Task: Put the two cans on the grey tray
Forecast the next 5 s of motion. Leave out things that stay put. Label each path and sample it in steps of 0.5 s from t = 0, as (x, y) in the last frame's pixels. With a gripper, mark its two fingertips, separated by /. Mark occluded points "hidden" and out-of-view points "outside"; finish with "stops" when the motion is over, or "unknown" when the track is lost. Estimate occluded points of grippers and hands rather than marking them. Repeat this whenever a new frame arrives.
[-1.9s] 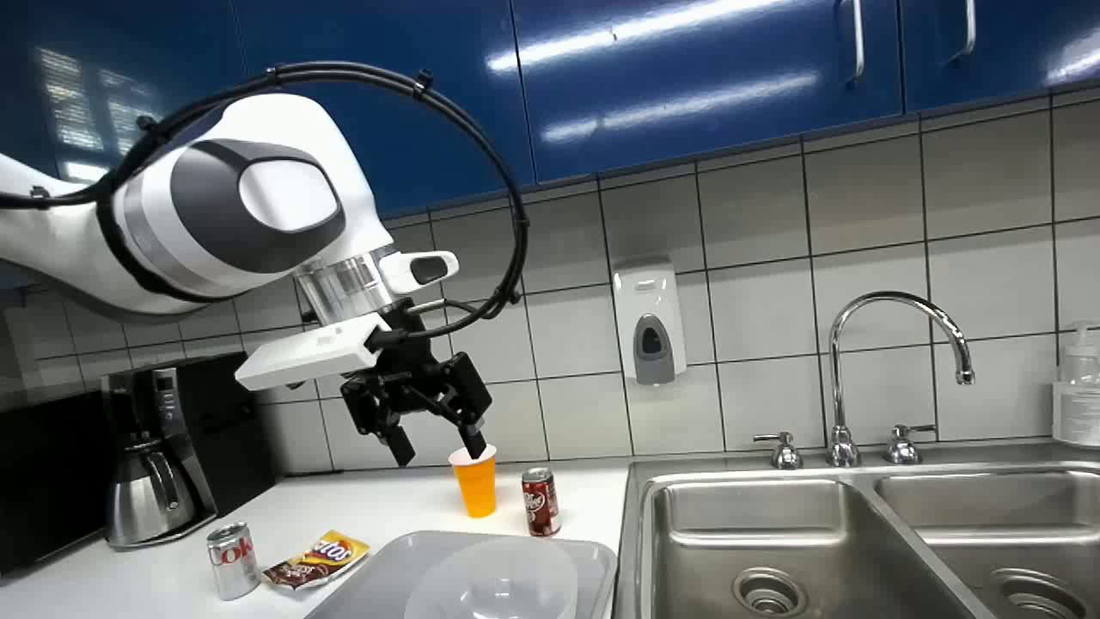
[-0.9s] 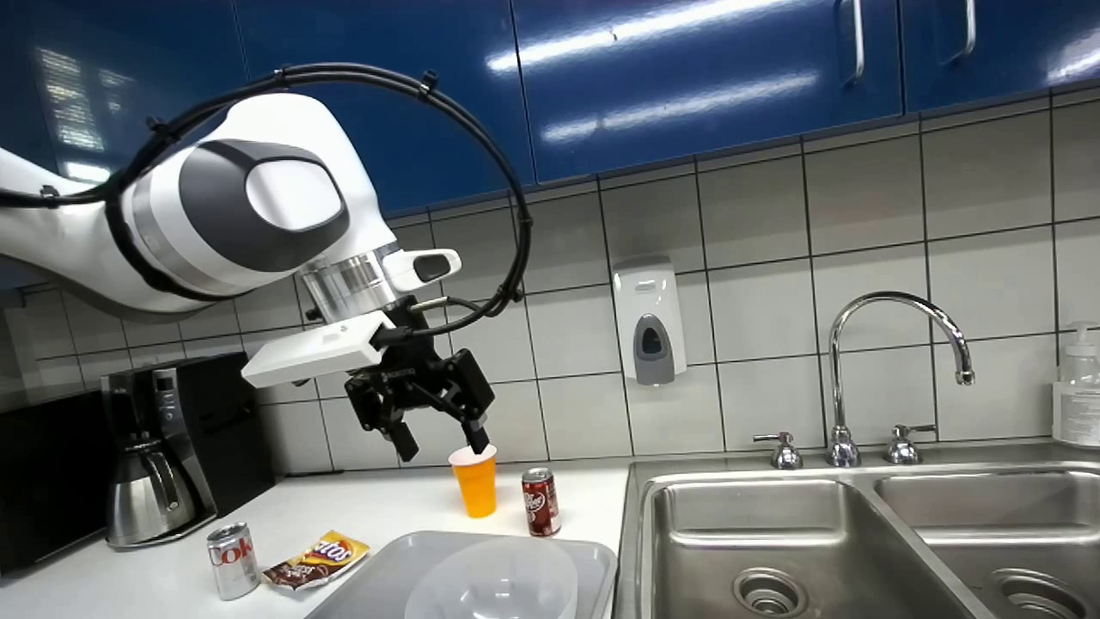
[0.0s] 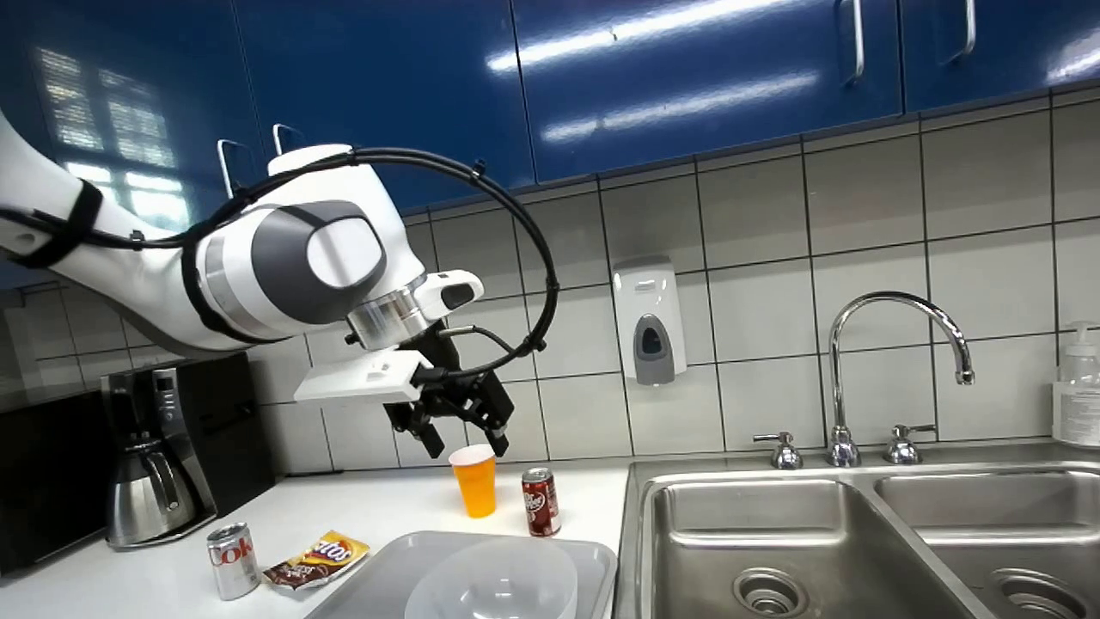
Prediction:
gripper: (502, 449)/(441, 455) (517, 464)/(460, 465) (531, 470)/(478, 470) (544, 469)/(495, 470) (546, 474)/(501, 475) (555, 483)/(511, 485) (559, 493)/(517, 497) (561, 495)/(520, 500) (551, 503)/(511, 500) (564, 499)/(525, 495) (560, 506)/(533, 503)

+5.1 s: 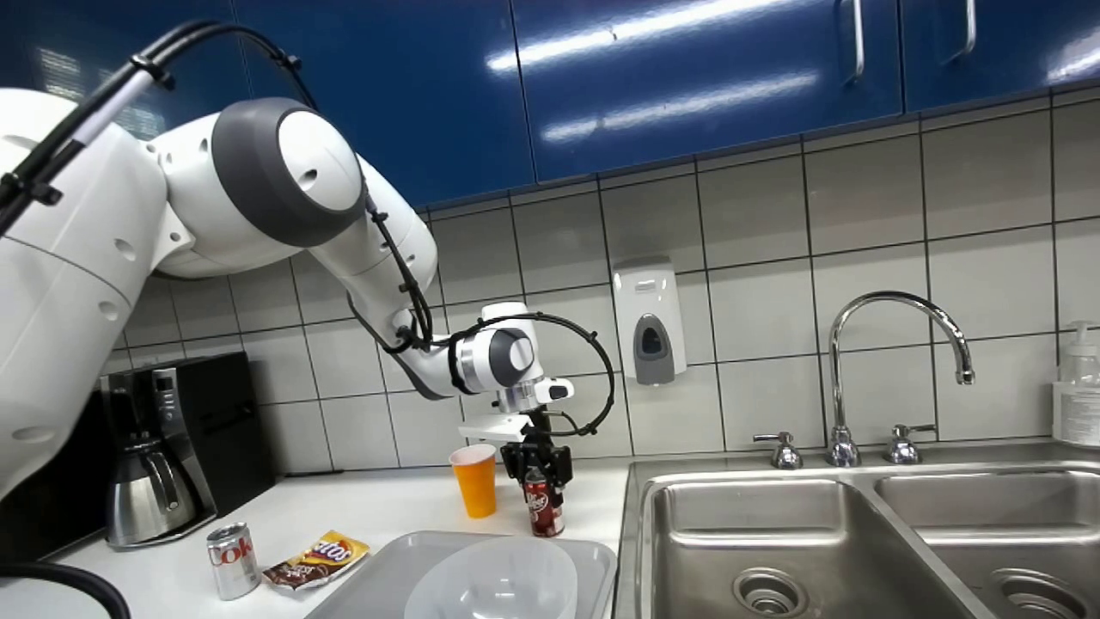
dark red Dr Pepper can: (543, 502) (542, 496) (517, 489) (490, 483) (460, 489) (431, 506) (422, 525) (418, 537) (420, 545) stops
gripper: (560, 506)/(533, 503) (559, 501)/(532, 498) (549, 476)/(521, 474) (517, 477)/(488, 476) (478, 487)/(447, 487) (449, 507)/(416, 508) (440, 526)/(405, 528) (439, 537)/(403, 540) (446, 531)/(394, 535) (444, 502)/(392, 508) (424, 475)/(370, 484)

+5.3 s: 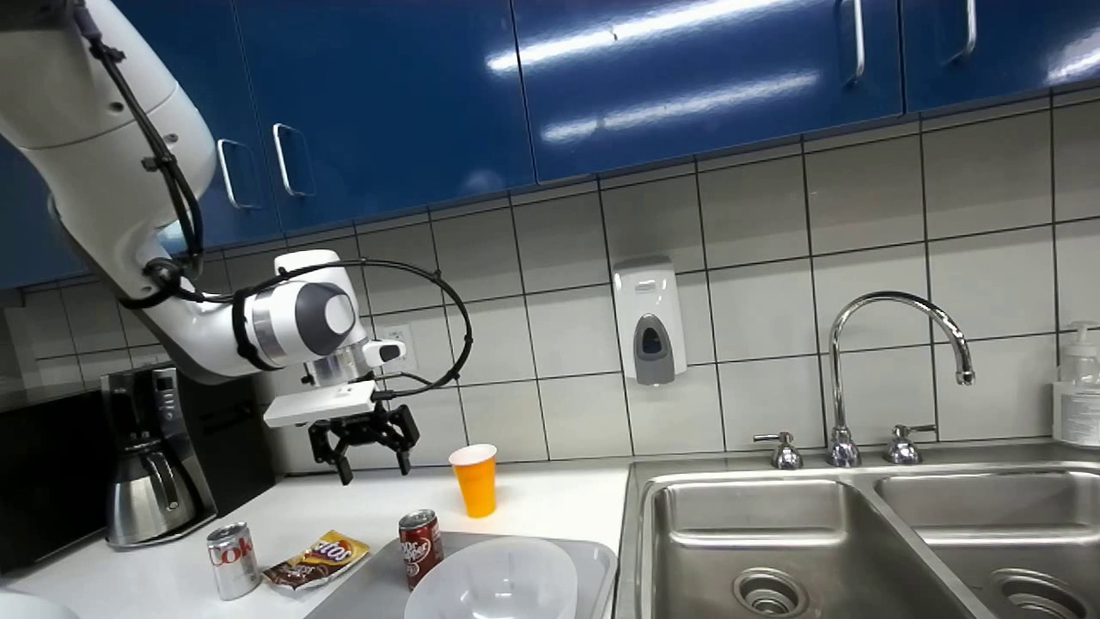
gripper: (406, 471)/(352, 482) (363, 478)/(305, 492) (346, 470)/(289, 485) (304, 473)/(250, 486) (263, 484)/(211, 493) (215, 505)/(168, 511) (190, 524)/(149, 527) (176, 545)/(139, 545) (170, 553)/(135, 552) (169, 553)/(135, 552) (159, 565)/(124, 563)

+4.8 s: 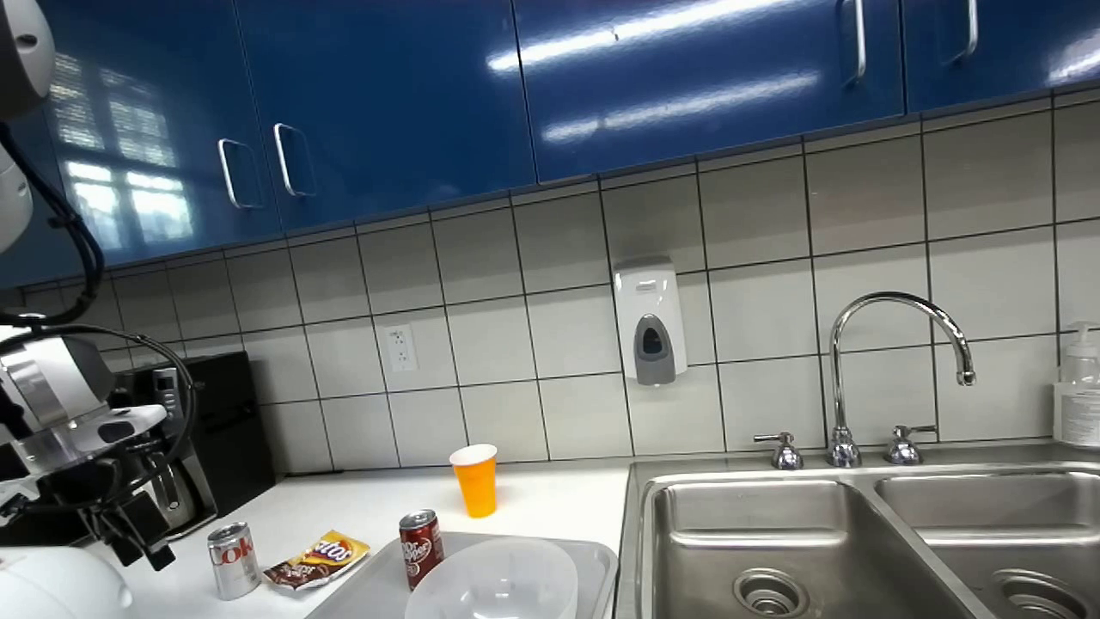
silver Diet Coke can: (234, 561) (234, 561) (234, 561) (234, 561) (234, 561) (234, 561) (234, 561) (234, 561) (234, 560) (237, 552) (244, 539)
gripper: (169, 561)/(135, 560) (156, 565)/(120, 561) (176, 561)/(138, 556) (198, 560)/(158, 559) (215, 564)/(172, 568) (232, 559)/(189, 565) (243, 557)/(202, 562) (254, 556)/(214, 558) (254, 560)/(226, 561) (255, 557)/(227, 559) (259, 543)/(232, 544)

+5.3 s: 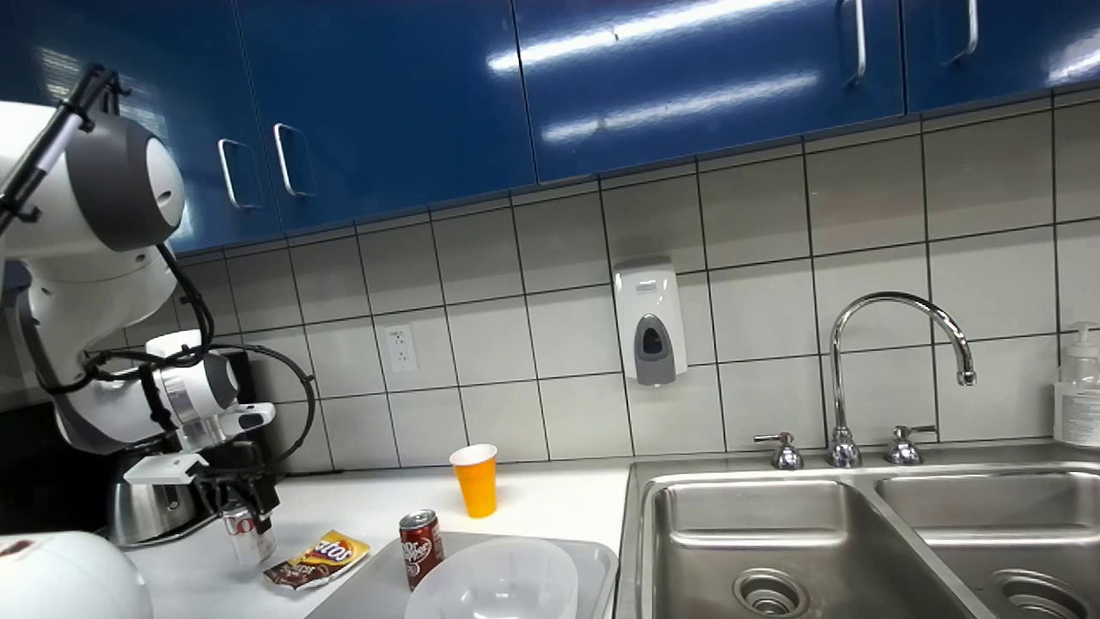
silver Diet Coke can: (249, 530) (261, 526) (274, 522) (298, 521) (317, 533) (329, 545) (337, 561) (341, 573) (344, 577) stops
gripper: (268, 531)/(242, 532) (277, 525)/(253, 525) (285, 524)/(262, 524) (315, 521)/(293, 520) (334, 530)/(314, 528) (346, 544)/(326, 540) (353, 561)/(333, 556) (357, 575)/(338, 567) (358, 588)/(341, 577) (361, 574)/(337, 559) (354, 527)/(329, 514)

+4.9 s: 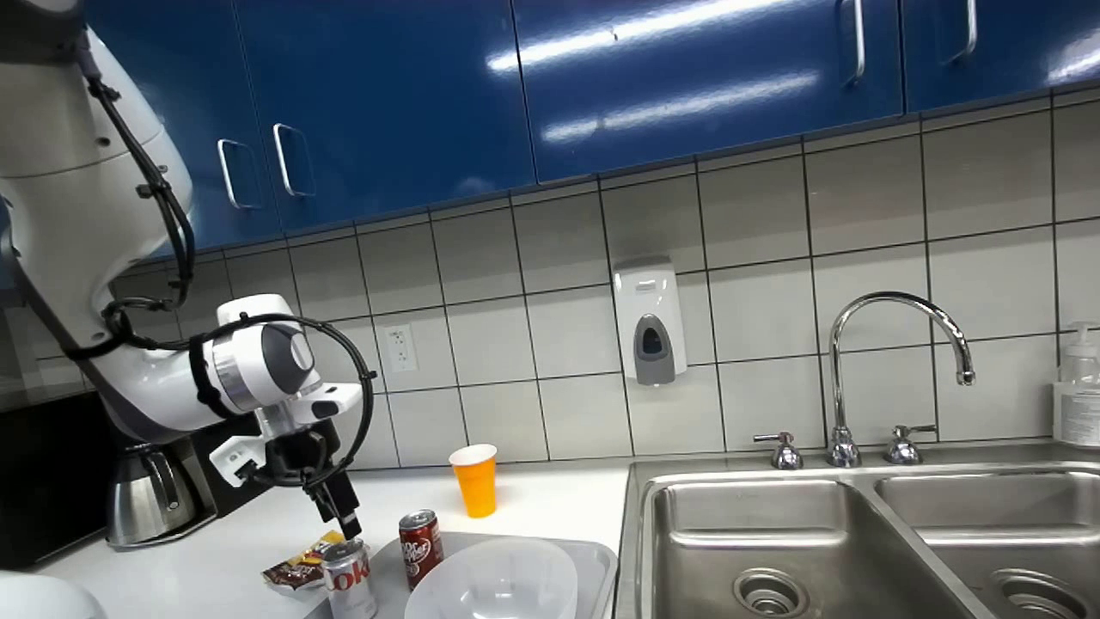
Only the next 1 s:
gripper: (356, 534)/(331, 521) (339, 492)/(312, 479) (299, 487)/(269, 477)

